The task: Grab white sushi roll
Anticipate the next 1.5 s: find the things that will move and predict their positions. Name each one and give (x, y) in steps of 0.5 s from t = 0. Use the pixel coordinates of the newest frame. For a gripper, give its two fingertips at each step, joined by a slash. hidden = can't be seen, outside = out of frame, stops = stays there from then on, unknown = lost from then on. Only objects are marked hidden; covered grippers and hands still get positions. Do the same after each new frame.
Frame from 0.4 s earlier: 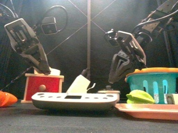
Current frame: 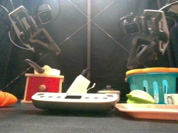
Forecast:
left gripper: (59, 53)/(58, 54) (60, 42)/(58, 42) (53, 44)/(51, 45) (52, 46)/(50, 47)
right gripper: (129, 68)/(131, 69) (160, 80)/(162, 80) outside outside

